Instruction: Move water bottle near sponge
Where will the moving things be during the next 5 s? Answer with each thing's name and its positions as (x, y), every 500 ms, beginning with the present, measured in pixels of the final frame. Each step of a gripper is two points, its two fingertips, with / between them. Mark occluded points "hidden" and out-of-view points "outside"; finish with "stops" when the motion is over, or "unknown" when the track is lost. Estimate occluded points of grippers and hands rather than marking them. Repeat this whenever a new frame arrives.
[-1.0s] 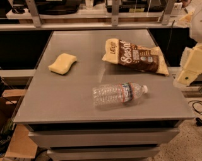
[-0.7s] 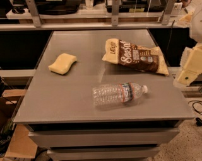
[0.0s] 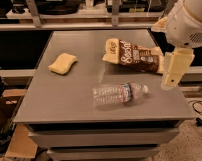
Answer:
clear plastic water bottle: (118, 94) (118, 94) (118, 94) (118, 94) (118, 94) (118, 94) (116, 92) (115, 91) (116, 92) (108, 88) (99, 83)
robot gripper: (166, 88)/(153, 29) (159, 94)/(140, 40) (151, 100)/(126, 52) (147, 106)/(122, 61) (143, 112)/(120, 68) (135, 108)/(122, 81) (130, 102)/(122, 83) (127, 98)/(120, 81) (128, 99)/(121, 82) (122, 94)/(113, 77) (114, 87)/(104, 72)

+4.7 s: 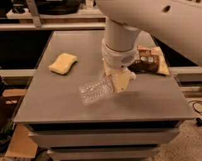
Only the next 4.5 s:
clear plastic water bottle: (106, 87) (96, 82) (87, 76) (80, 70) (80, 62) (78, 60) (79, 62) (79, 65) (78, 67) (76, 65)
robot gripper: (120, 92)/(110, 76) (111, 85)/(100, 70) (101, 78)/(90, 65) (95, 70)/(83, 59) (94, 61)/(82, 51) (92, 59)/(81, 49) (92, 62)/(81, 52) (91, 65)/(81, 55) (89, 67)/(80, 57) (88, 66)/(79, 56)

